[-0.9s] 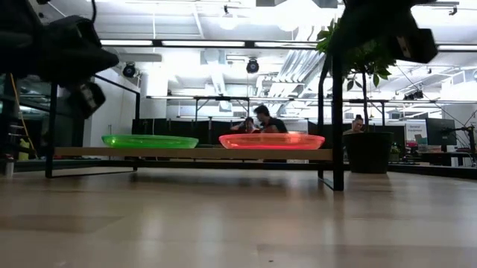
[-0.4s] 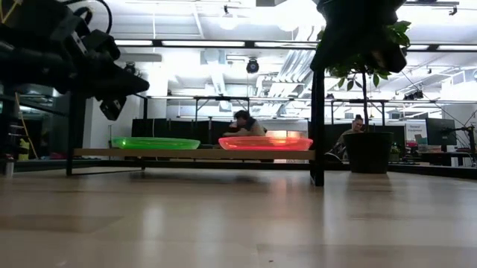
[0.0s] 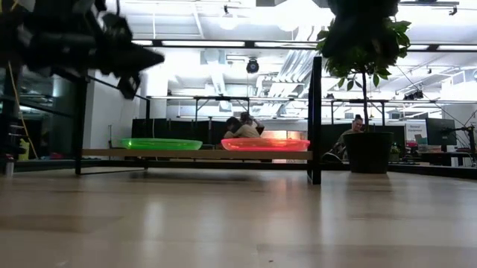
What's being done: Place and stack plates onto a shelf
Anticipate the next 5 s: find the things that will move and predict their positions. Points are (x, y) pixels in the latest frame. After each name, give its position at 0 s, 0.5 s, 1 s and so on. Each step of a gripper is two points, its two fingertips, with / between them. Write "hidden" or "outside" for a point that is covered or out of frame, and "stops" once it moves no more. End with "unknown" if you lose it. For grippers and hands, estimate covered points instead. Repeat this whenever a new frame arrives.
robot's left gripper: (164, 63)/(164, 63) (164, 20)/(164, 20) (128, 24)/(128, 24) (123, 44)/(123, 44) (124, 72)/(124, 72) (123, 69)/(123, 69) (114, 63)/(114, 63) (117, 60)/(117, 60) stops
robot's right gripper: (323, 58)/(323, 58) (350, 17)/(350, 17) outside outside outside outside (378, 39)/(378, 39) (372, 60)/(372, 60) (380, 92)/(380, 92) (378, 96)/(378, 96) (378, 96)/(378, 96)

